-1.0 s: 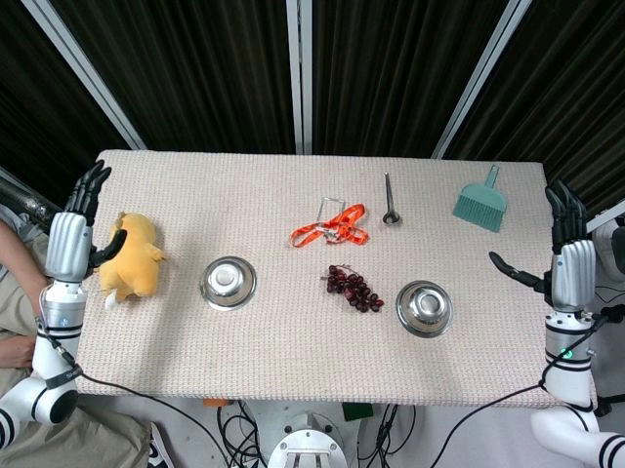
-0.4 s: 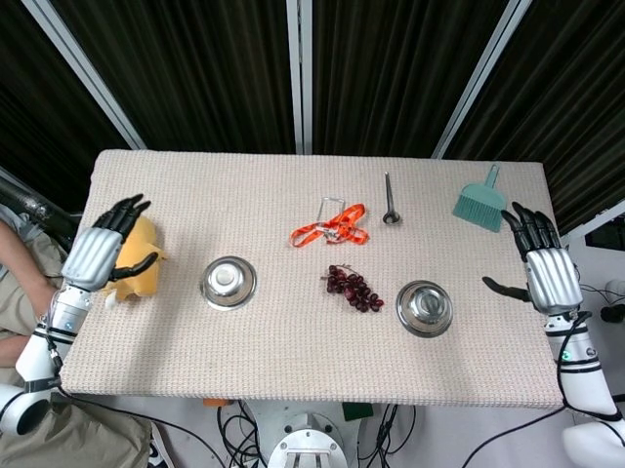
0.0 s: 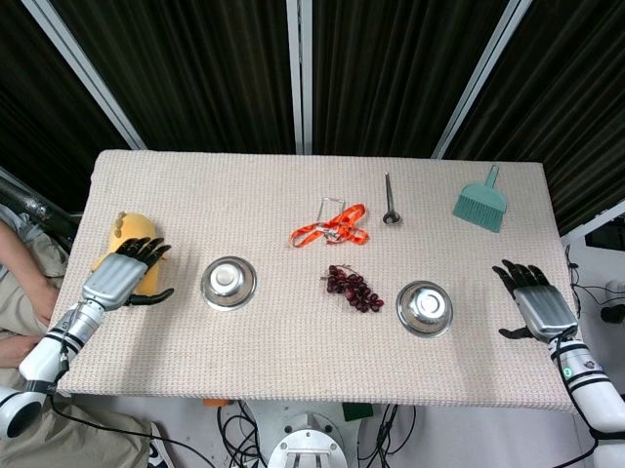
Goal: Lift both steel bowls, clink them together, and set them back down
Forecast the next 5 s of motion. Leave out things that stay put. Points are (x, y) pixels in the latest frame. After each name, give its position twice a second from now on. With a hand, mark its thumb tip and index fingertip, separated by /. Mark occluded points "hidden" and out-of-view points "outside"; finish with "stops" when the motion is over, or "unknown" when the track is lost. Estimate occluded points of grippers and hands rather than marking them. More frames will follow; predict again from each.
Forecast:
steel bowl: (228, 283) (228, 283) (228, 283) (228, 283) (228, 283) (231, 281) (244, 268) (249, 234) (258, 203) (279, 199) (285, 197)
steel bowl: (424, 308) (424, 308) (424, 308) (423, 308) (422, 307) (421, 305) (423, 289) (426, 245) (402, 214) (355, 201) (329, 197)
left robot hand: (173, 291)/(170, 247) (187, 291)/(186, 254) (213, 296)/(218, 254) (212, 296)/(235, 256) (215, 296)/(237, 259) (218, 294)/(241, 261) (230, 286)/(247, 245) (243, 261)/(242, 205) (261, 236)/(248, 176) (279, 232)/(266, 173) (286, 230)/(271, 169)
right robot hand: (499, 331)/(493, 267) (460, 323)/(449, 269) (449, 326)/(435, 272) (444, 325)/(429, 274) (436, 321)/(419, 276) (435, 320)/(416, 277) (435, 309)/(424, 263) (425, 278)/(436, 217) (389, 253)/(416, 192) (345, 238)/(367, 181) (321, 234)/(339, 178)

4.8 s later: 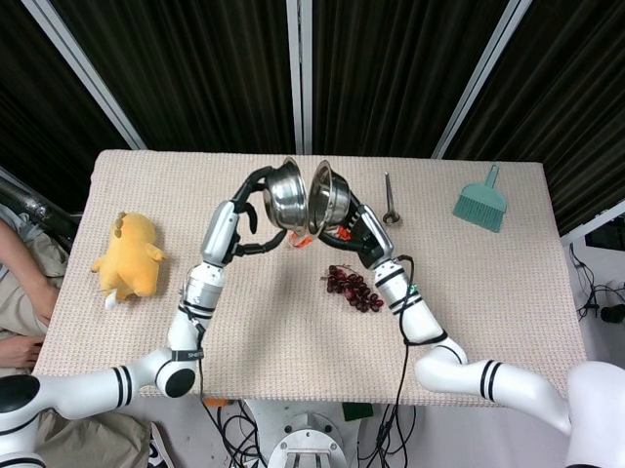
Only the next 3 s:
steel bowl: (286, 197) (284, 197) (288, 199) (271, 207) (229, 239) (216, 283) (213, 290)
steel bowl: (328, 198) (330, 195) (327, 198) (346, 205) (406, 243) (439, 300) (436, 308)
left robot hand: (286, 230)/(271, 170) (287, 231)/(271, 168) (290, 233)/(276, 170) (271, 240)/(259, 177) (222, 265)/(220, 211) (201, 298)/(214, 259) (198, 301)/(214, 267)
right robot hand: (319, 235)/(338, 178) (324, 232)/(341, 178) (322, 234)/(338, 182) (339, 242)/(354, 187) (406, 276)/(415, 219) (451, 326)/(450, 269) (450, 331)/(448, 272)

